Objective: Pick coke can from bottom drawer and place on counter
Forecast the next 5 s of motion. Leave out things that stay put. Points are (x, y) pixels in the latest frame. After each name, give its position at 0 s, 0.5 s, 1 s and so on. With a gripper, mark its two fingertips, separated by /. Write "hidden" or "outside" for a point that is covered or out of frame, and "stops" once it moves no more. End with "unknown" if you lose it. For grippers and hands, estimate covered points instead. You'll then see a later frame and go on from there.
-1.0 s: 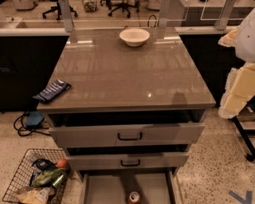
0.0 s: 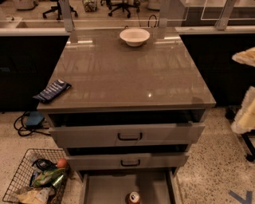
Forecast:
white robot gripper with yellow fingers: (233, 58)/(236, 131) outside outside outside outside (240, 148)/(234, 202) (221, 159)/(214, 202) (212, 166)/(204, 202) (206, 172)/(198, 202) (203, 173)/(195, 202) (196, 177)/(186, 202)

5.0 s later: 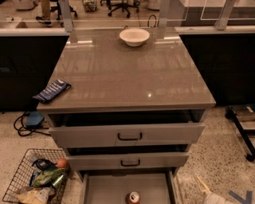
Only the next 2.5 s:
white robot gripper with yellow fingers: (196, 177)/(186, 202) (180, 170)/(167, 202) (156, 169)/(148, 191) stops

